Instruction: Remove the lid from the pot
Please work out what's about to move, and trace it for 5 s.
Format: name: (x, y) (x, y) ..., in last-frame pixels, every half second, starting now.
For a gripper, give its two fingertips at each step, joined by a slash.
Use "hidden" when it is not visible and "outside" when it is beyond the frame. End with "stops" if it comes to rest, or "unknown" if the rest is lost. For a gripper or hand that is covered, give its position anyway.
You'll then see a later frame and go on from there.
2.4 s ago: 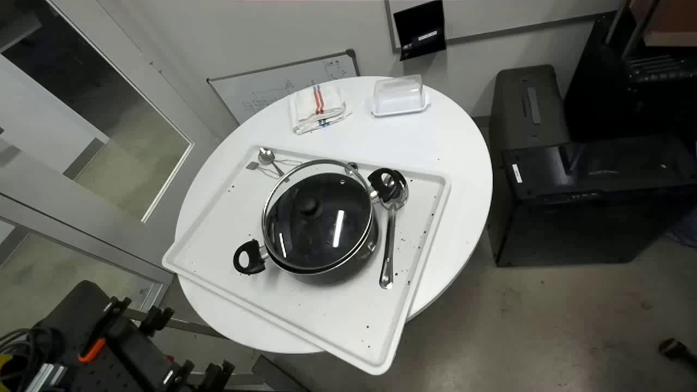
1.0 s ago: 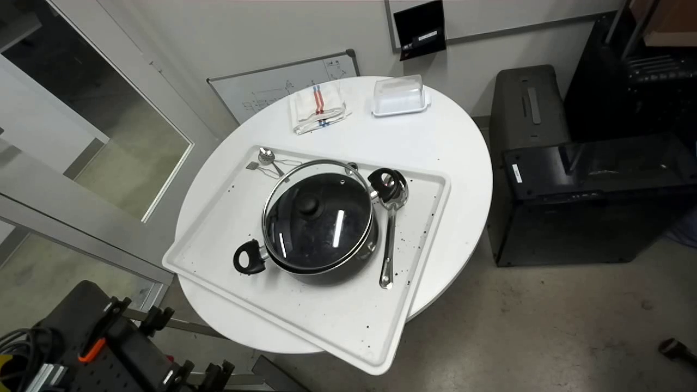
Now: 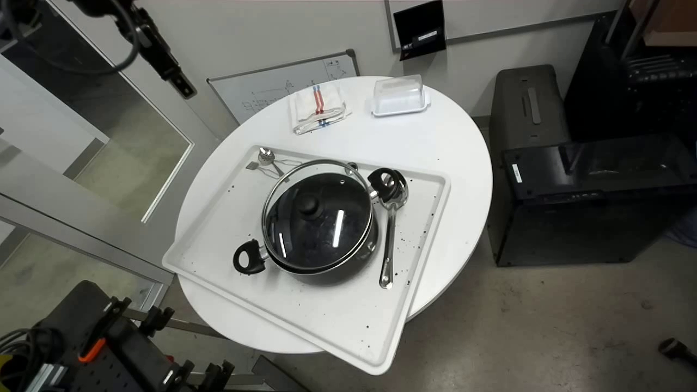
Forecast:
gripper: (195, 96)/(179, 72) (244, 122)/(231, 89) (276, 140)/(266, 105) (295, 165)/(289, 128) (302, 185)/(300, 147) (298, 206)/(301, 167) (298, 223)/(305, 183) (299, 226)/(306, 186) (305, 226)/(311, 187) (310, 218)/(314, 192) (311, 216)/(314, 196)

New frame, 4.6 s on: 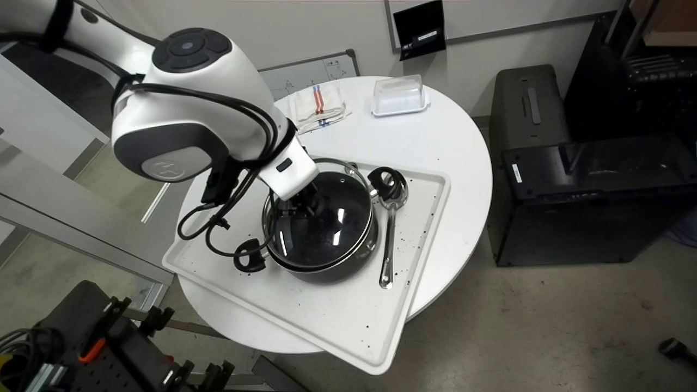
glass lid with black knob: (317, 213) (317, 213) (313, 201) (295, 191) (272, 184) (252, 183) (238, 195) (225, 205) (233, 211) (243, 219) (251, 223)
gripper: (311, 217)/(314, 195) (311, 216)/(314, 196) (307, 206)/(309, 186) (297, 182)/(295, 164) (274, 169)/(267, 156) (246, 171)/(237, 163) (235, 184)/(225, 179) (224, 193)/(213, 191) (231, 199)/(219, 198) (245, 207)/(232, 207) (253, 212)/(239, 212)

